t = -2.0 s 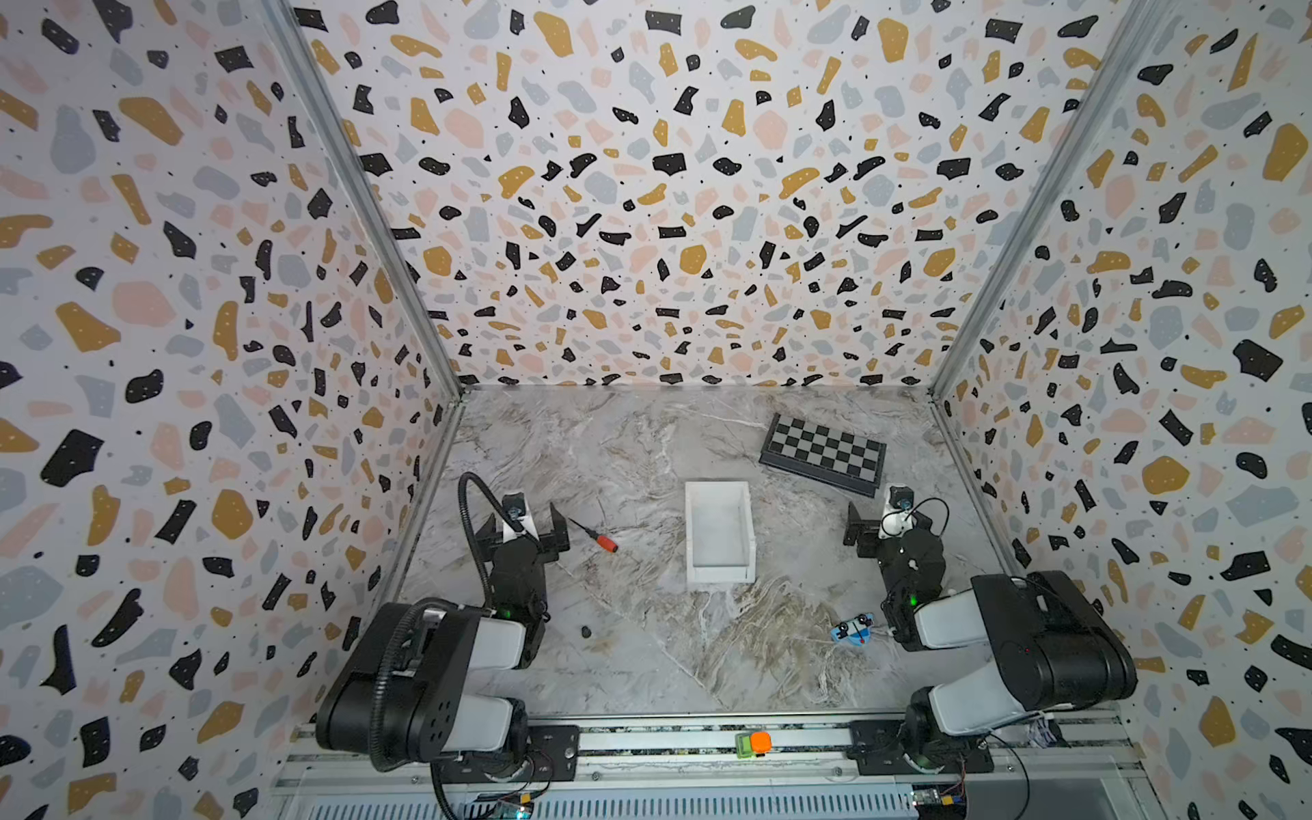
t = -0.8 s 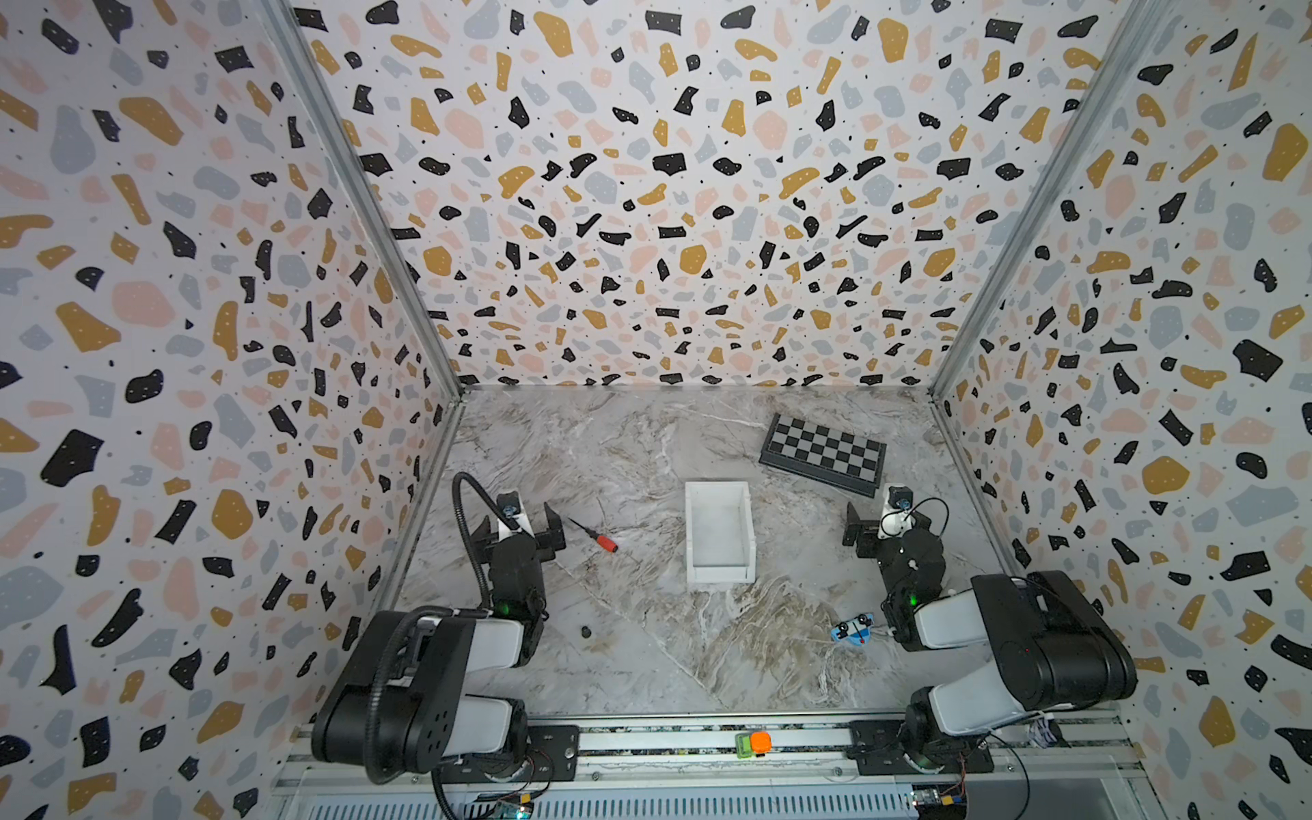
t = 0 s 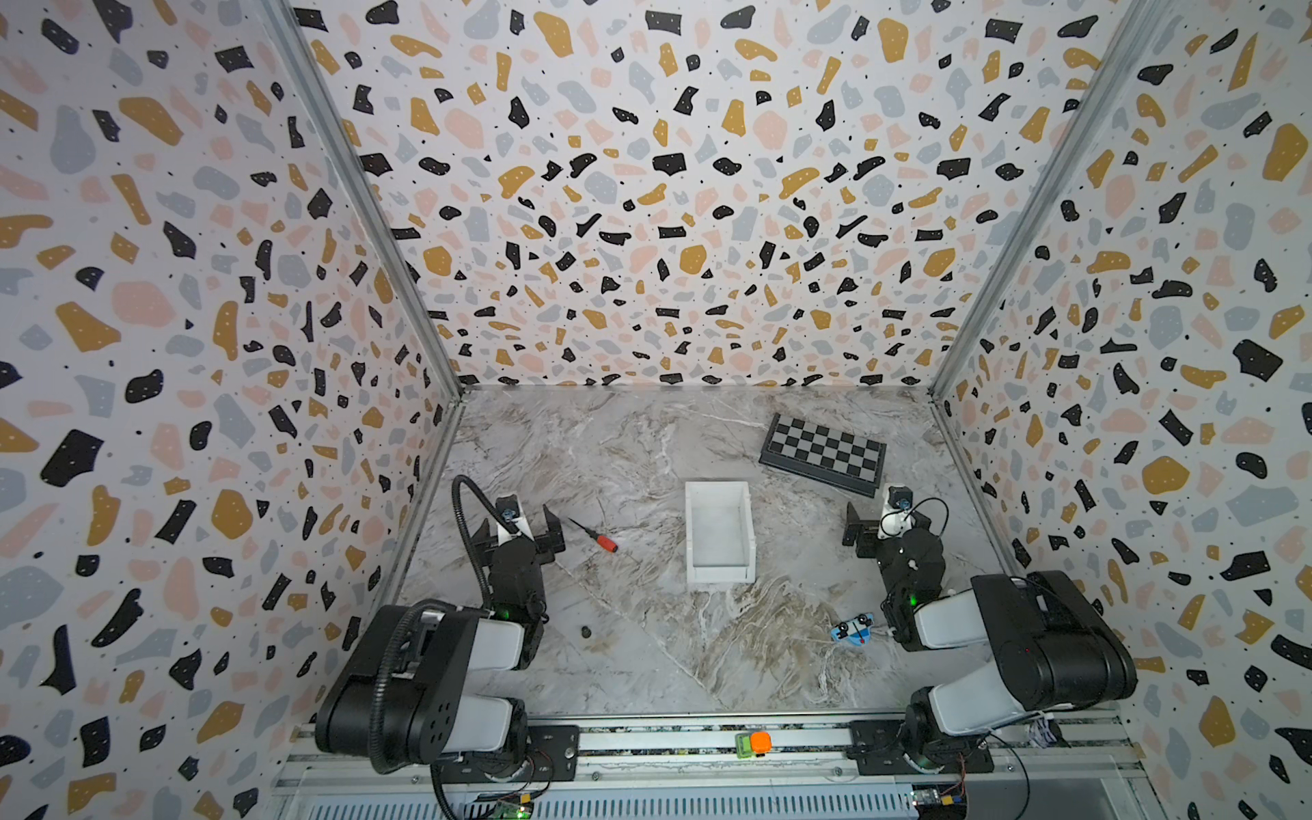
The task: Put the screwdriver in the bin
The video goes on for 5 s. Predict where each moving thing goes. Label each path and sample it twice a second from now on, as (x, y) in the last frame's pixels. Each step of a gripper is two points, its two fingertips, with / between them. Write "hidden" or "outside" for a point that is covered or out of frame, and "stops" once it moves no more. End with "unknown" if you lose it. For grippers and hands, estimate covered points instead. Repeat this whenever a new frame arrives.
left gripper: (488, 519)/(545, 506) (472, 447)/(525, 433) (588, 527)/(613, 539) (593, 551)/(616, 536) (599, 557)/(619, 538) (601, 555)/(618, 540) (605, 551)/(613, 543) (657, 526)/(665, 520) (705, 533)/(713, 531) (732, 545)/(740, 545) (732, 549)/(740, 551)
right gripper: (851, 502)/(904, 502) (867, 463)/(912, 455) (847, 451)/(877, 435) (836, 470)/(865, 450) stops

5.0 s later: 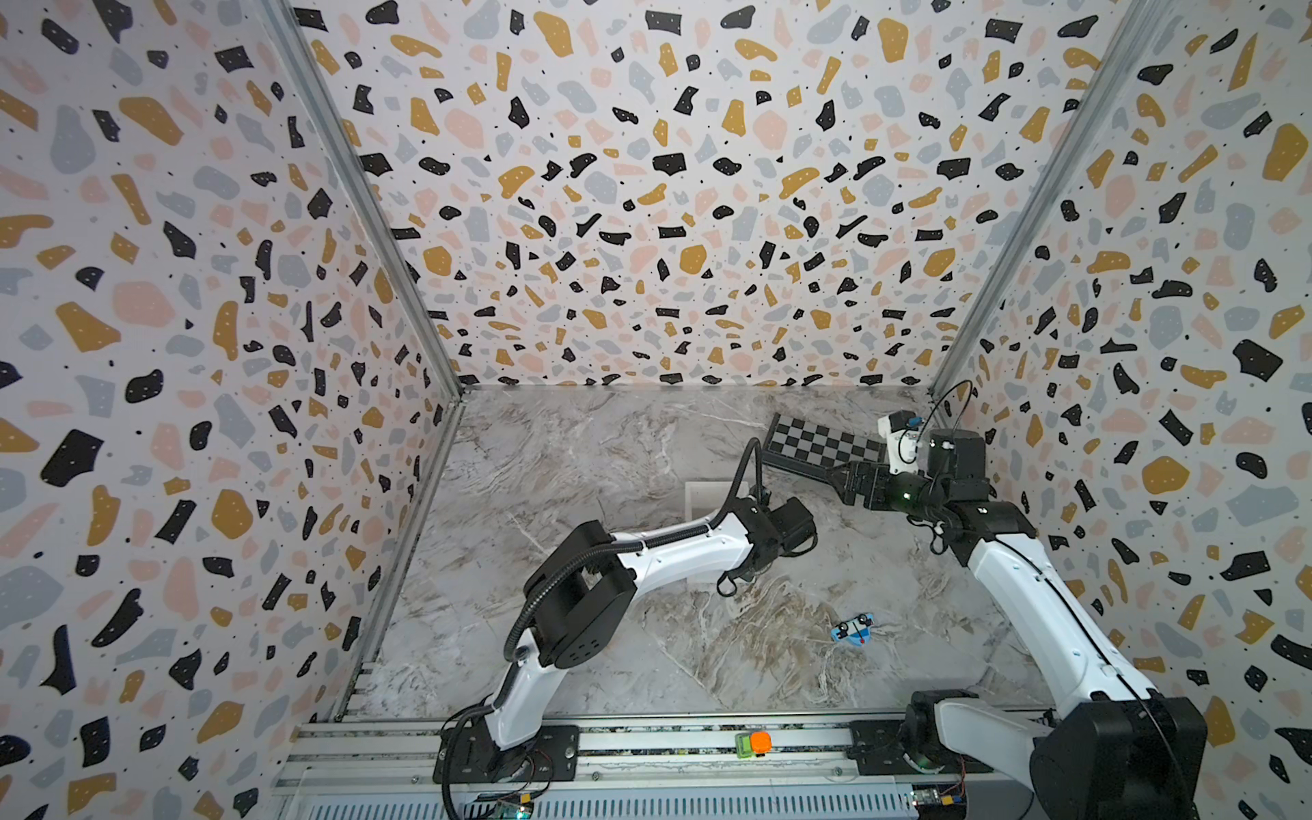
left gripper: (732, 549)/(740, 551) (718, 547)/(726, 549) (714, 551)/(722, 553) (708, 551)/(727, 555) (715, 535)/(745, 541) (730, 467)/(770, 478) (557, 401)/(613, 396) (493, 449)/(550, 437) (479, 498)/(538, 482) (478, 520)/(535, 504) (485, 521)/(544, 508)
right gripper: (836, 480)/(863, 459) (836, 480)/(863, 459) (836, 480)/(863, 459) (836, 480)/(863, 459) (836, 479)/(863, 459) (835, 475)/(861, 455) (811, 474)/(838, 454) (826, 488)/(858, 473) (842, 486)/(888, 479) (836, 500)/(886, 496) (840, 502)/(894, 500)

